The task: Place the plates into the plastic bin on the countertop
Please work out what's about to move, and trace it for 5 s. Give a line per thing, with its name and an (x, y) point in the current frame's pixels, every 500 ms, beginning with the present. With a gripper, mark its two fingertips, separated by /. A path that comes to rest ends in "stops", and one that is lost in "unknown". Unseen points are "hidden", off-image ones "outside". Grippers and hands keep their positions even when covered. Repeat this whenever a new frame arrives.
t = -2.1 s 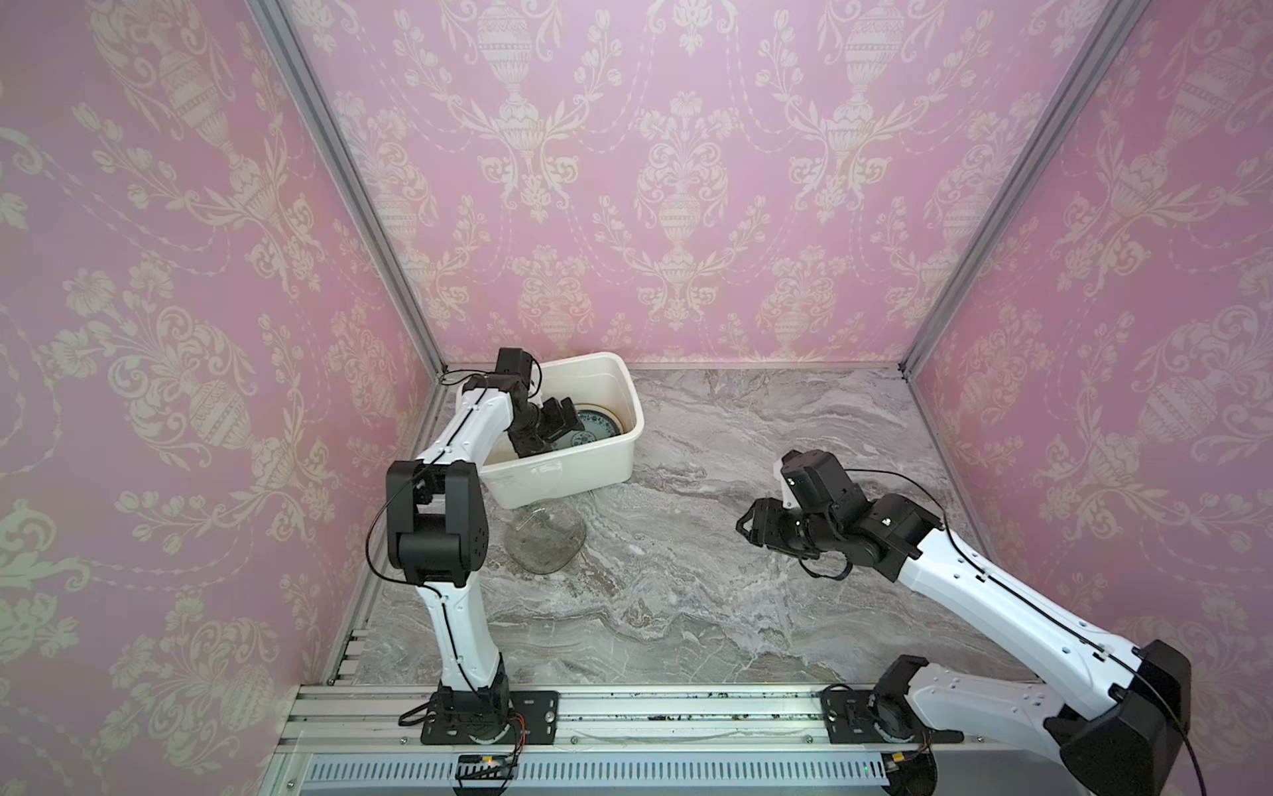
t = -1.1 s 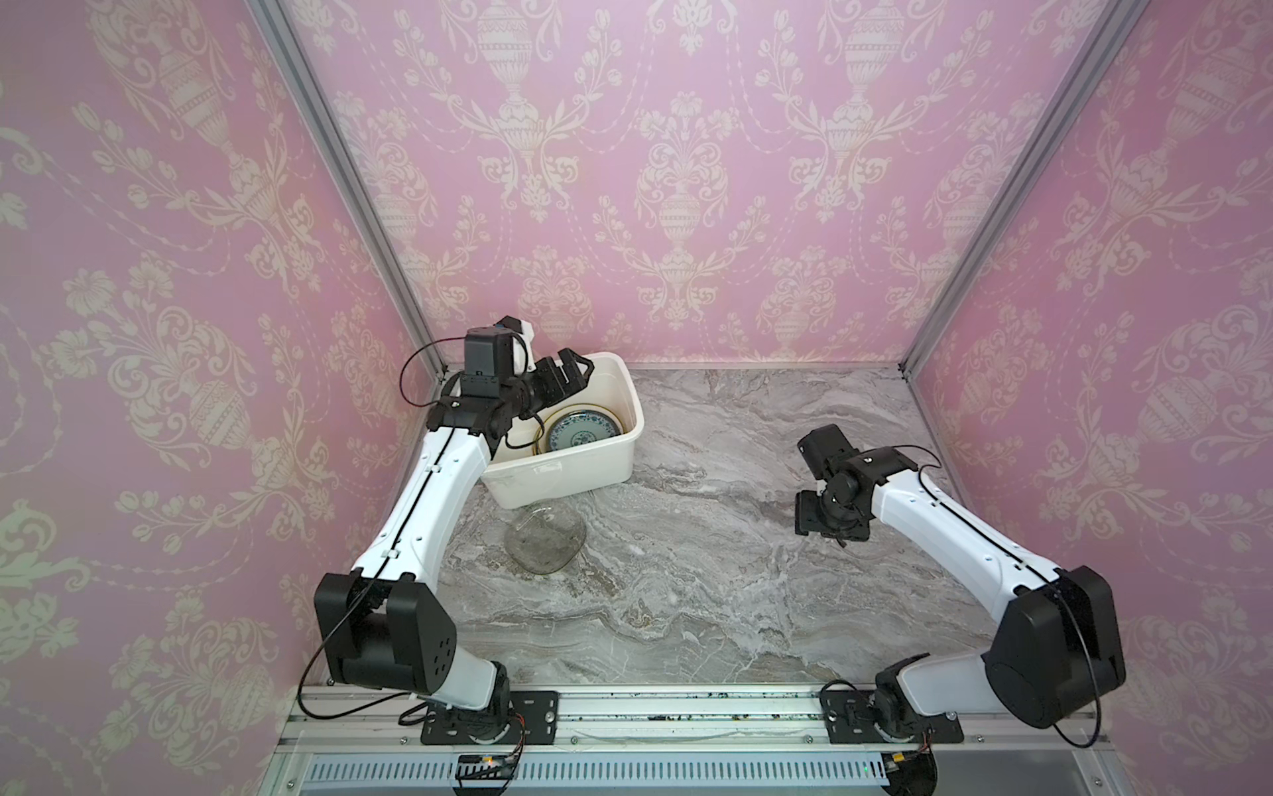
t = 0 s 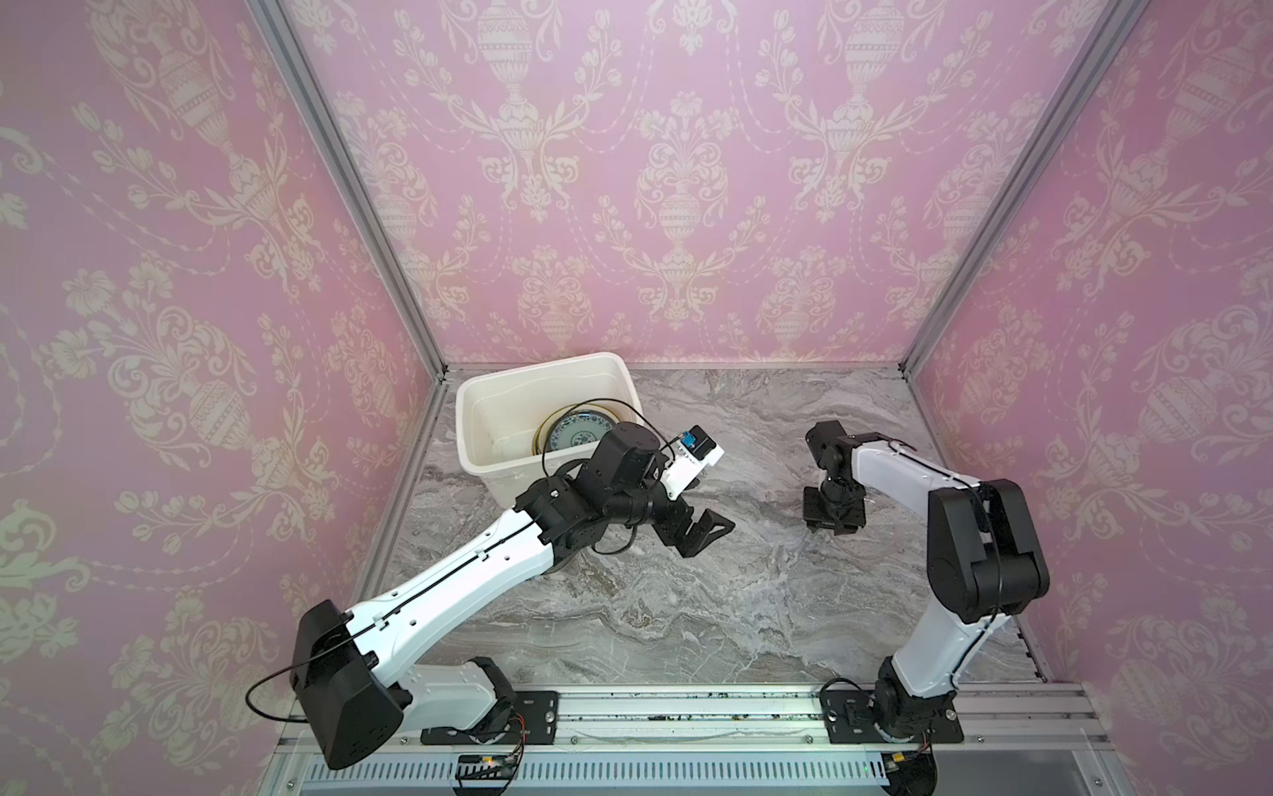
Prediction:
clear glass plate: (806, 525) (806, 525) (806, 525) (806, 524) (809, 517) (812, 511) (810, 510) (808, 509) (806, 507) (788, 484) (762, 394)
robot's left gripper: (698, 485)/(732, 527) (709, 492)/(742, 532) (711, 487)/(746, 521) (734, 482)/(768, 485) (753, 505)/(780, 499) (767, 514)/(790, 510) (765, 517)/(780, 516) (769, 514)/(776, 514) (763, 515)/(765, 515) (746, 500)/(748, 500) (727, 427)/(727, 427)
robot's right gripper: (814, 530)/(834, 532) (821, 529)/(827, 530) (824, 527)/(826, 527) (802, 511)/(803, 512) (788, 487)/(789, 488) (784, 476)/(784, 477) (779, 472)/(780, 473) (777, 471)/(777, 472) (774, 470)/(783, 478) (800, 451)/(816, 465) (819, 450)/(835, 461)

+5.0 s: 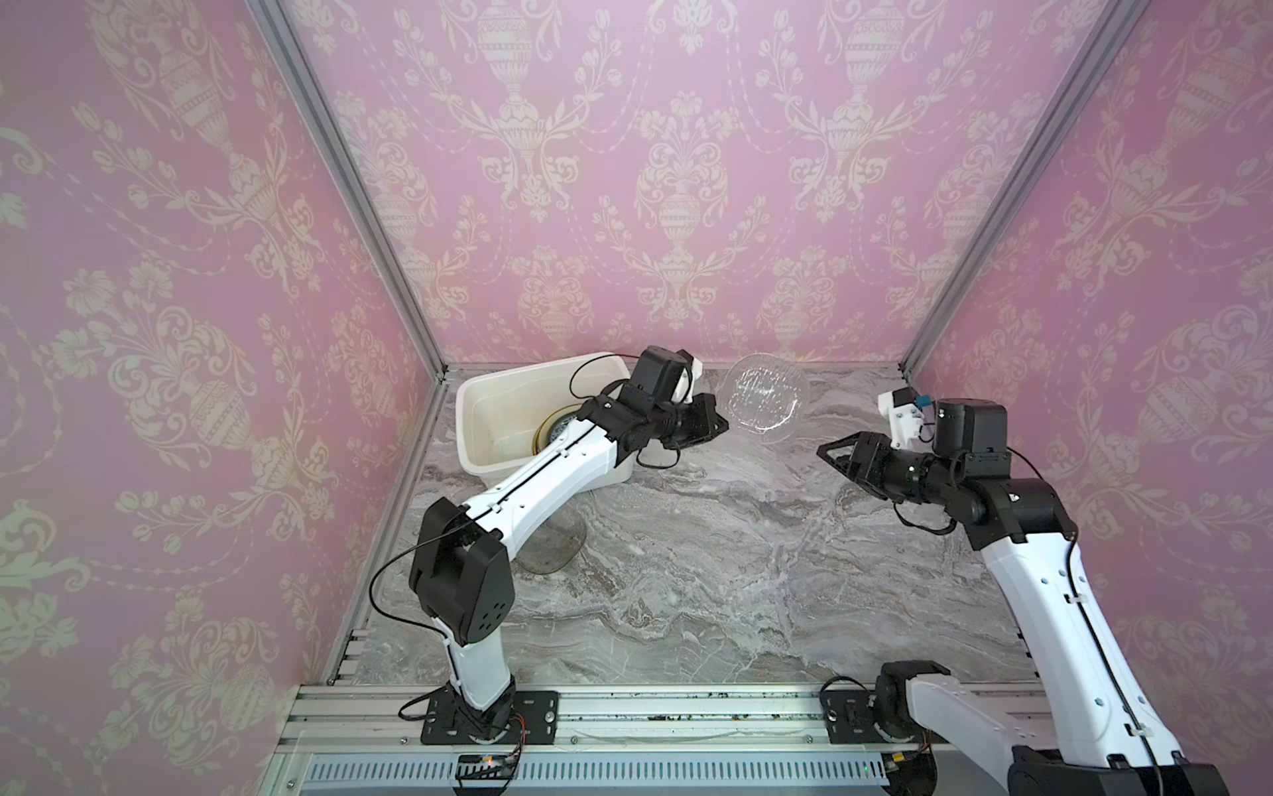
clear glass plate: (762, 394) (758, 404) (762, 404) (768, 394) (754, 405) (713, 403) (627, 402) (584, 412) (584, 420) stops
robot's left gripper: (727, 427)/(728, 427) (717, 439)/(718, 438) (722, 439)/(723, 438) (708, 438)/(727, 430) (706, 413)/(715, 412) (693, 419)/(695, 419) (573, 394)/(573, 393) (557, 423)/(558, 422) (555, 433)/(556, 432) (551, 437)/(559, 432) (543, 439)/(569, 425)
robot's right gripper: (819, 450)/(835, 461) (803, 428)/(814, 438) (786, 429)/(788, 431) (793, 422)/(793, 422) (778, 439)/(778, 440) (765, 438)/(776, 446) (774, 464)/(791, 476) (770, 476)/(787, 488) stops

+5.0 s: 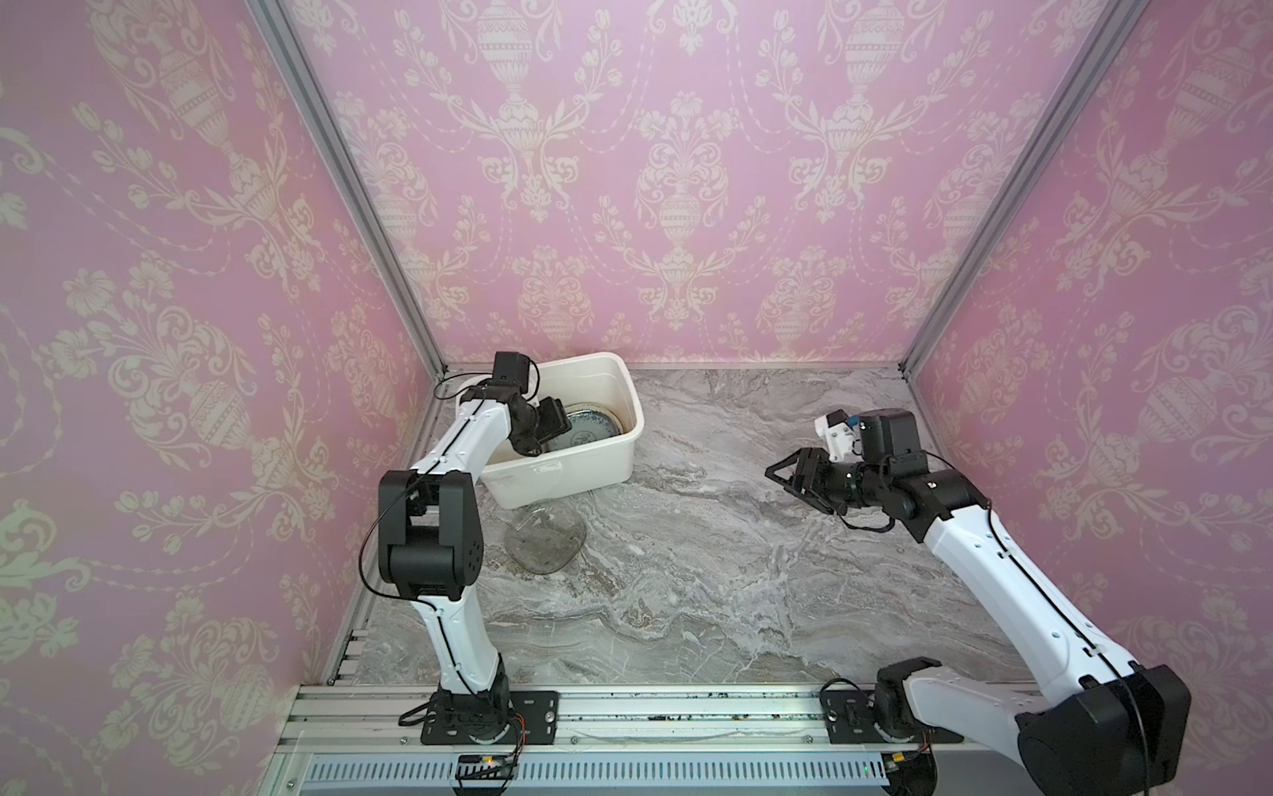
smoky gray glass plate: (545, 537) (545, 537) (545, 537) (545, 537) (545, 537) (543, 537) (585, 532) (638, 525) (699, 496) stops
robot's left gripper: (543, 439)/(569, 425) (523, 387)/(560, 370) (523, 416)/(555, 395) (518, 415)/(550, 396) (519, 420)/(551, 400) (520, 422)/(551, 402) (523, 422)/(554, 401) (574, 411)/(607, 396) (620, 465)/(654, 466) (649, 486)/(670, 489) (656, 482)/(660, 483)
robot's right gripper: (767, 472)/(784, 485) (732, 489)/(753, 504) (622, 526)/(648, 535) (579, 541)/(604, 556) (563, 540)/(585, 557) (564, 554)/(572, 561) (581, 560)/(582, 561) (667, 546)/(668, 547) (746, 506)/(746, 506) stops

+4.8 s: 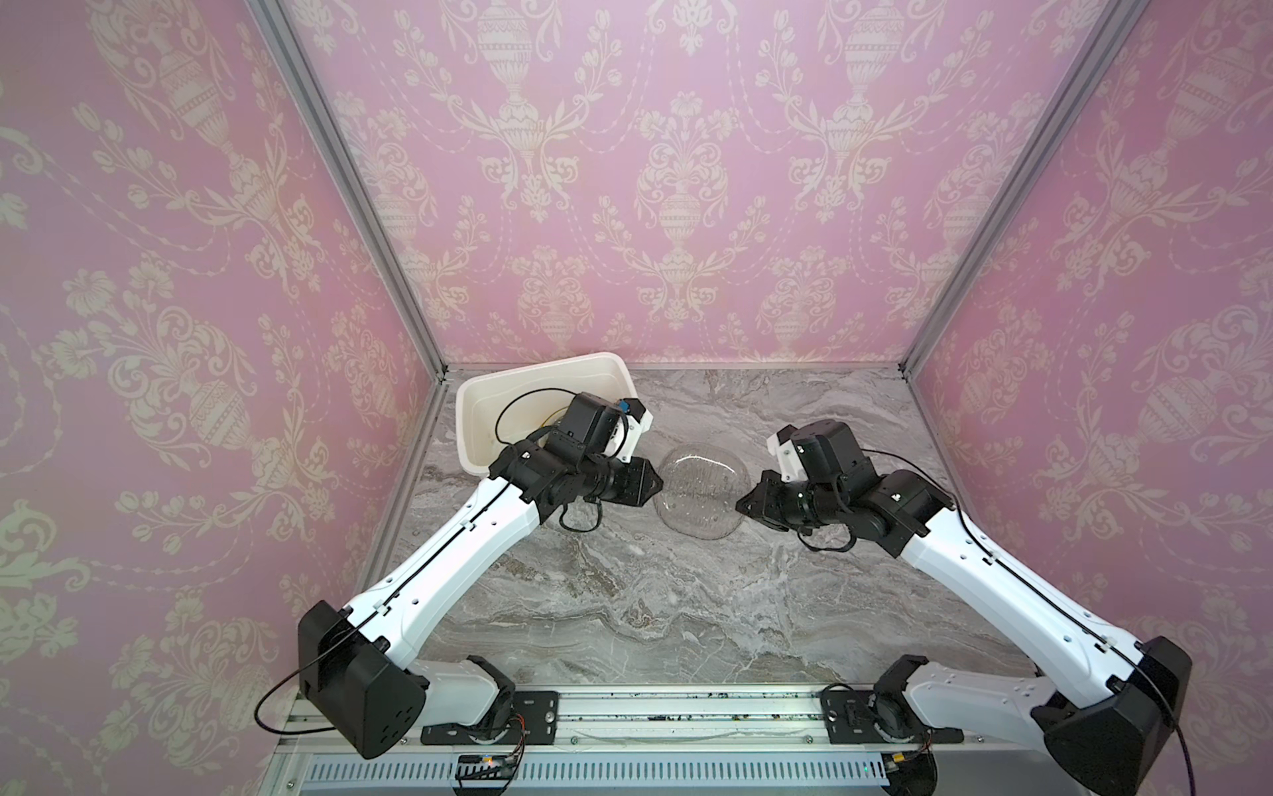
smoky gray glass plate: (700, 492) (692, 482) (646, 428) (585, 406) (581, 416) (580, 420) stops
robot's left gripper: (652, 485)/(662, 487) (657, 482)/(658, 482) (608, 432)/(609, 432) (555, 416)/(556, 415) (553, 422)/(554, 421) (552, 427)/(553, 426) (546, 430)/(558, 423) (533, 432)/(563, 417) (485, 397)/(528, 379) (474, 503)/(526, 491) (484, 487)/(533, 479)
robot's right gripper: (738, 506)/(738, 506) (736, 503)/(737, 504) (754, 473)/(778, 486) (761, 488)/(784, 500) (761, 486)/(783, 498) (759, 484)/(781, 497) (760, 483)/(781, 497) (760, 479)/(781, 493) (775, 449)/(802, 458) (804, 471)/(850, 469) (817, 500)/(861, 499)

